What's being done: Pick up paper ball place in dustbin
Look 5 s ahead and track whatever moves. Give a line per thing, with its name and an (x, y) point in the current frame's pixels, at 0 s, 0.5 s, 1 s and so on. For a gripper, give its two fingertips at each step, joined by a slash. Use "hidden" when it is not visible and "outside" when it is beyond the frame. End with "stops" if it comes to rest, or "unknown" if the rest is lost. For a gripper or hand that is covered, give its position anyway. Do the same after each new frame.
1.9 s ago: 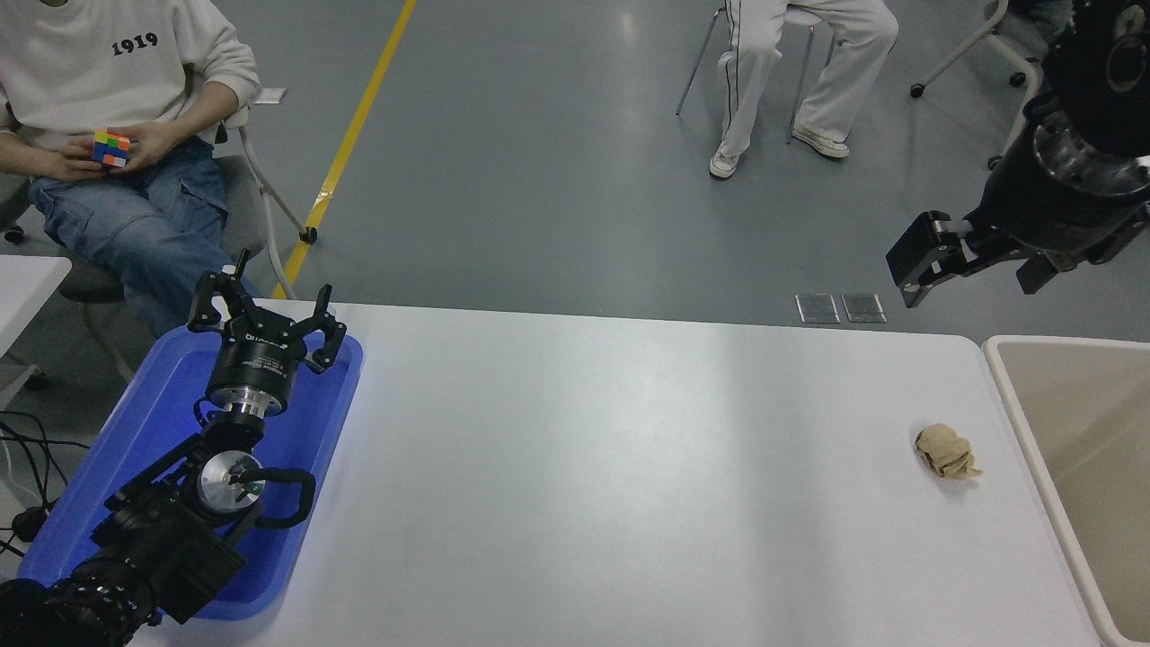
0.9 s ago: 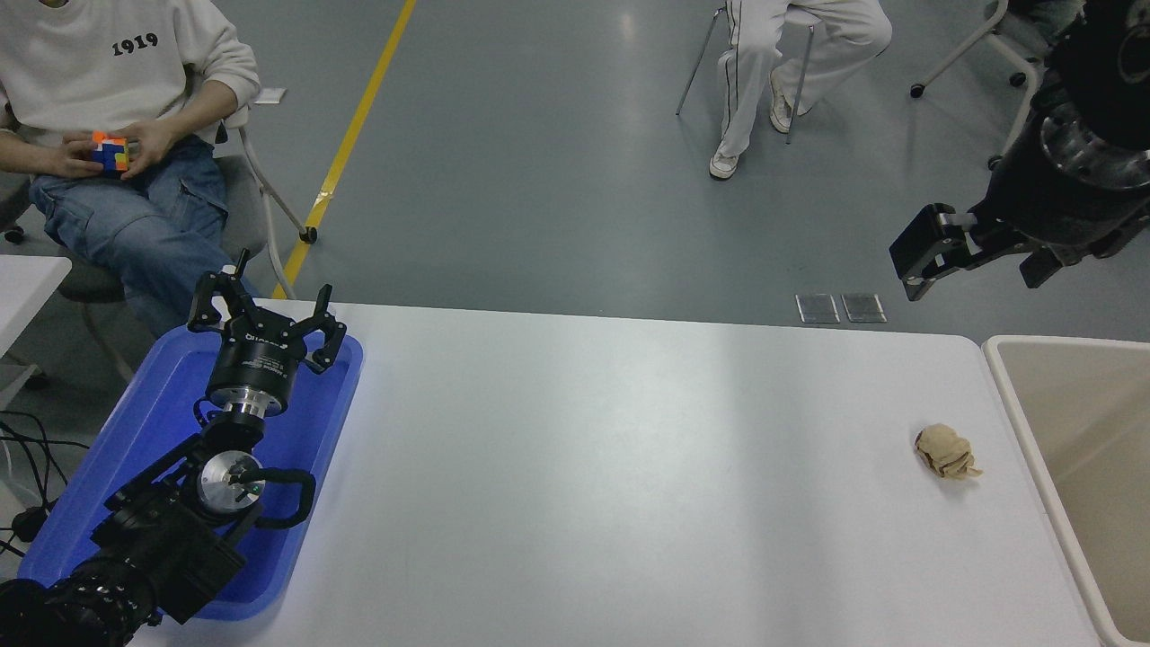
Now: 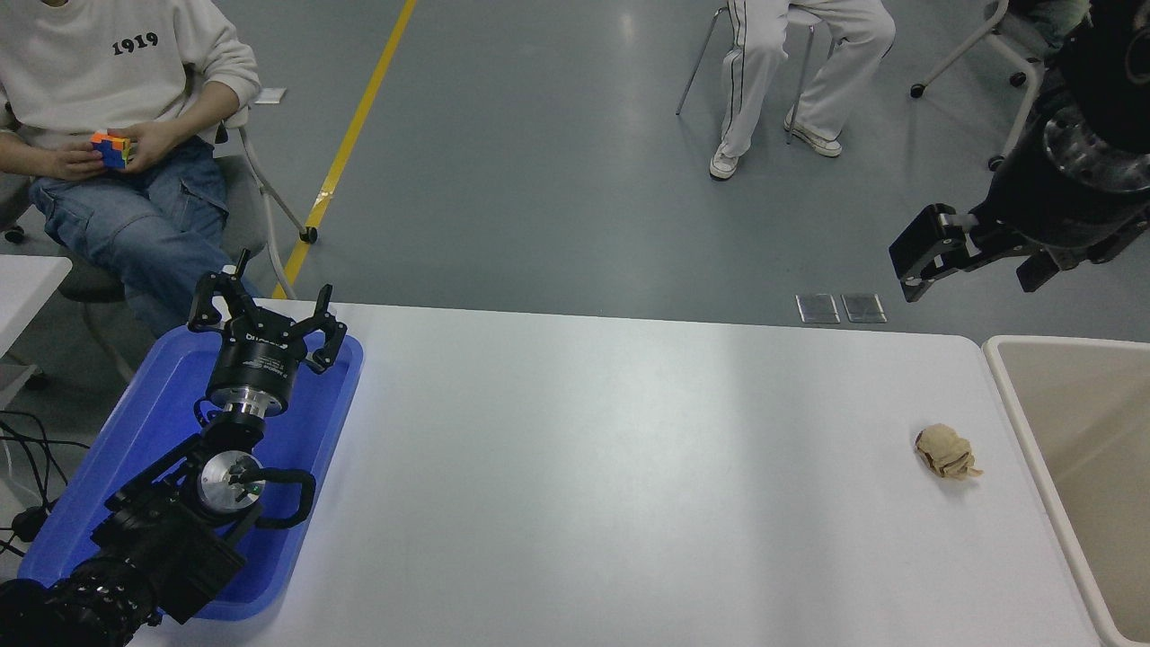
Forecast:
robot's right gripper: (915, 288)/(1024, 280) (925, 296)/(1034, 289) (984, 326)/(1097, 330) (999, 361)/(1101, 372) (982, 397)/(1075, 411) (966, 400)/(1050, 418) (931, 411)/(1008, 425) (928, 426)/(1004, 440) (914, 432)/(986, 448) (931, 439)/(956, 445) (936, 457)/(936, 457)

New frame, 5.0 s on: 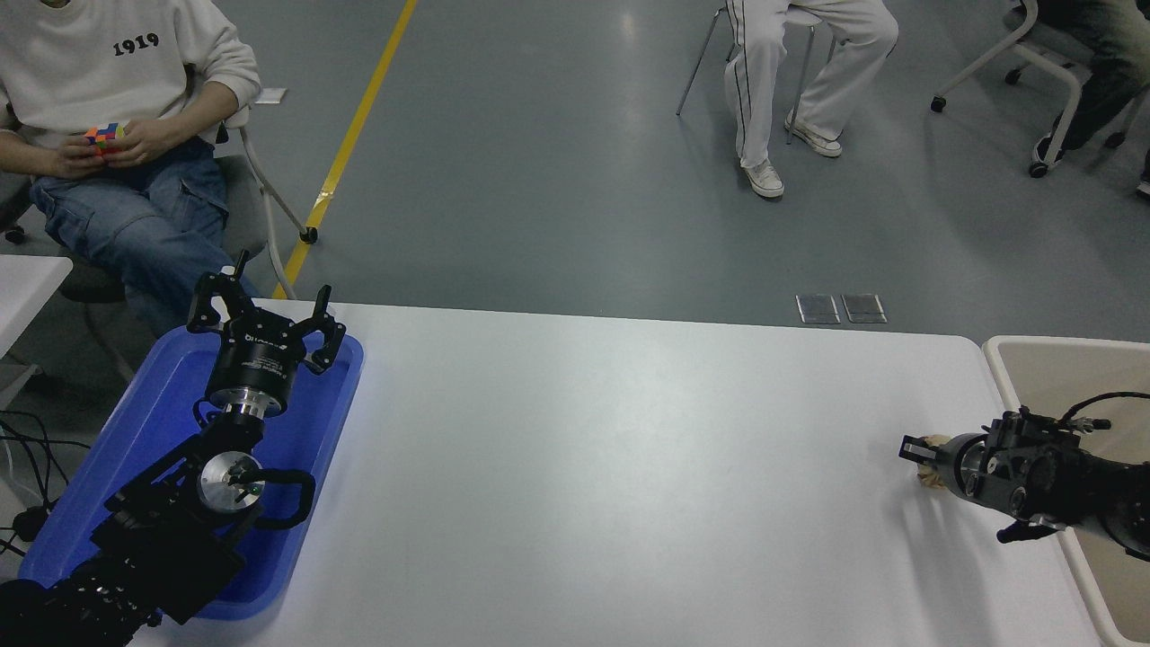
crumpled brown paper ball: (942, 462) (956, 458) (978, 456) (980, 421) (1001, 370) (1055, 342) hidden hidden hidden hidden hidden
robot's right gripper: (936, 458)/(936, 458) (952, 451)/(952, 451) (971, 446)/(971, 446) (967, 427)/(967, 427) (992, 364)/(992, 364) (1029, 307)/(1029, 307) outside outside outside outside outside

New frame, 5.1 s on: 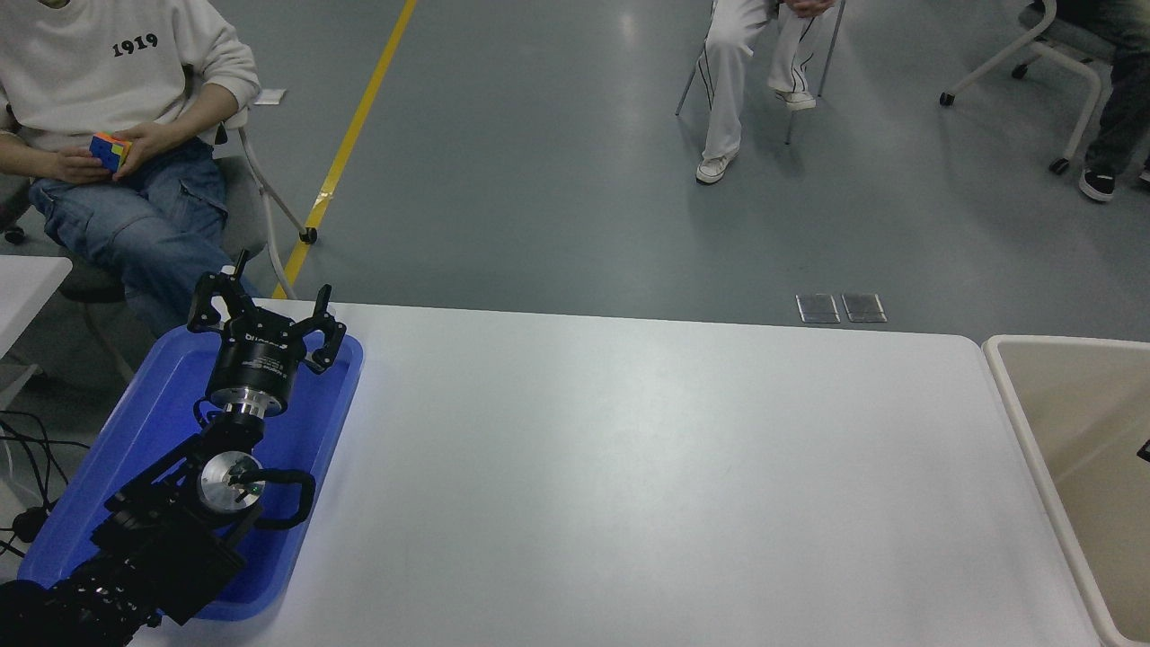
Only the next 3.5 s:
robot's right gripper: outside outside outside outside outside (1115, 312)/(1098, 381) (1013, 279)/(958, 332) (971, 280)/(902, 322)

